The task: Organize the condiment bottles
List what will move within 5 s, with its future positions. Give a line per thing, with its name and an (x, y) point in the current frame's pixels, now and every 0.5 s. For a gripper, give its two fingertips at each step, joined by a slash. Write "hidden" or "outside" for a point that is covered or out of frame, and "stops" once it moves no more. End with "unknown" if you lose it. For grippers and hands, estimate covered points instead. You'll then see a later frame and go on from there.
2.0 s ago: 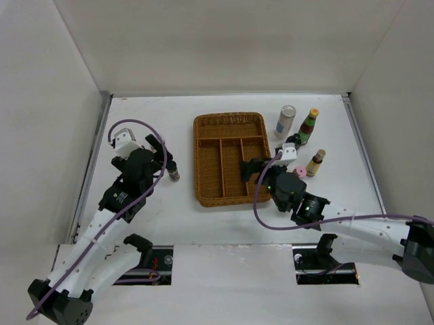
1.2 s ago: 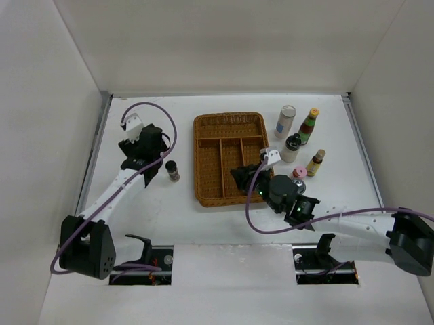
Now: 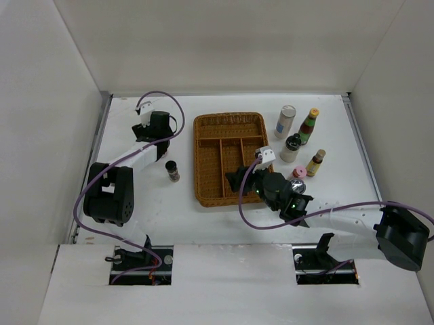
white-lidded jar: (161, 147) (166, 139) (206, 106) (210, 125) stops
clear-capped salt grinder: (292, 193) (292, 193) (292, 193) (292, 193) (292, 193) (292, 193) (292, 193) (260, 142) (232, 114) (232, 123) (232, 123)
robot's left gripper: (147, 140)/(162, 133) (149, 130)/(163, 124) (197, 98)/(211, 95) (200, 118)/(214, 116) (193, 116)/(217, 111) (193, 127)/(218, 123) (189, 151)/(213, 148) (186, 152)/(208, 149) stops
robot's right gripper: (226, 173)/(241, 167) (230, 168)/(246, 164) (248, 157)/(264, 156) (252, 157)/(268, 156) (280, 149)/(298, 153) (285, 177)/(309, 182) (286, 180)/(304, 184) (250, 118)/(269, 119) (226, 101)/(242, 101) (224, 112)/(241, 112) (253, 104)/(274, 106)

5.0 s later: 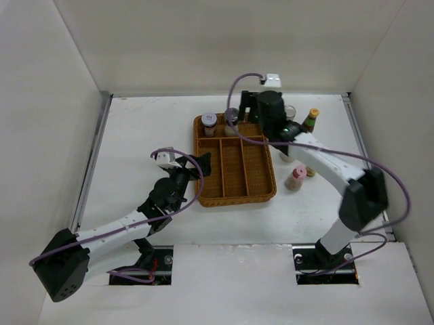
black-capped white bottle: (291, 148) (291, 148) (291, 148) (290, 140) (265, 124) (252, 121) stops
robot's left gripper: (187, 155)/(209, 152) (188, 155)/(210, 153) (189, 156)/(211, 154) (189, 156)/(211, 153) (189, 156)/(211, 154) (190, 156)/(212, 154) (190, 156)/(212, 154) (192, 148)/(206, 146) (152, 148)/(172, 139) (161, 162)/(182, 157) (166, 165)/(178, 162)
robot's right gripper: (241, 107)/(262, 107) (284, 132)/(306, 136) (283, 139)/(304, 142) (287, 137)/(302, 139) (261, 97)/(277, 99) (249, 113)/(263, 114) (243, 117)/(261, 118) (275, 118)/(281, 119) (261, 165)/(274, 165) stops

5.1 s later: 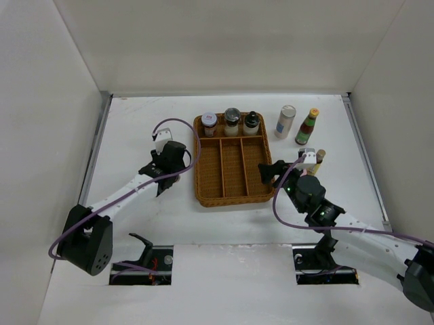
small dark spice bottle: (173, 171) hidden (211, 143) (211, 143) hidden (211, 143) (211, 143) (211, 143) hidden (211, 143) (211, 143)
pink-capped spice jar: (296, 179) (296, 179) (296, 179) (296, 179) hidden (296, 179) (295, 176) (225, 142) (209, 159) stops
robot's left gripper: (167, 165)/(177, 163) (187, 123)/(198, 121) (205, 137)/(214, 136) (203, 136)/(218, 134) (194, 134)/(219, 130) (185, 149)/(195, 147) (180, 163)/(193, 159) (168, 165)/(182, 158) (162, 167)/(176, 157) (165, 168)/(178, 159) (168, 168)/(181, 160)
robot's right gripper: (259, 164)/(273, 164) (258, 164)/(273, 164) (259, 164)/(274, 164) (259, 164)/(274, 164) (282, 155)/(285, 155) (293, 166)/(315, 174) (293, 168)/(306, 172) (228, 134)/(241, 134) (203, 154)/(215, 151) (203, 154)/(223, 149) (312, 138)/(333, 149)

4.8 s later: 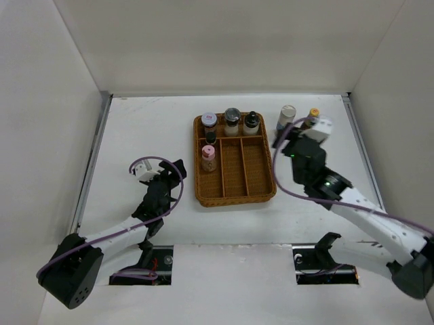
small yellow-label bottle: hidden (315, 163) (313, 163) (276, 148) (210, 168) (207, 175) stops
tall white shaker with blue label: (285, 122) (285, 122) (285, 122) (285, 122) (285, 122) (285, 122) (285, 122) hidden (285, 122) (285, 122) (263, 121)
robot's right gripper: (277, 131)/(297, 136) (312, 149)/(331, 159) (316, 152)/(323, 156) (276, 139)/(285, 140) (206, 159)/(214, 156) (199, 167)/(208, 164) (196, 163)/(215, 157) (269, 112)/(290, 117) (277, 106)/(298, 110) (282, 110)/(296, 113) (274, 101)/(291, 102)

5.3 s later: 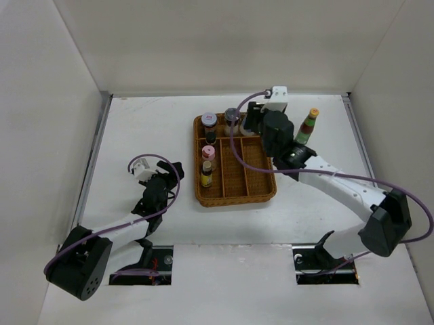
tall white shaker with blue label: (251, 121) (232, 144) stops
red sauce bottle with green label: (307, 127) (307, 127) (307, 127) (307, 127) (307, 127) (309, 125) (293, 127) (261, 136) (257, 139) stops
robot's right gripper: (249, 109)/(266, 109) (227, 137)/(241, 134) (226, 130)/(247, 127) (313, 102)/(334, 111) (308, 109)/(325, 115) (311, 112)/(319, 114) (297, 99)/(307, 101) (259, 119)/(268, 118) (253, 124)/(262, 123) (246, 121)/(267, 120) (280, 120)/(304, 124)

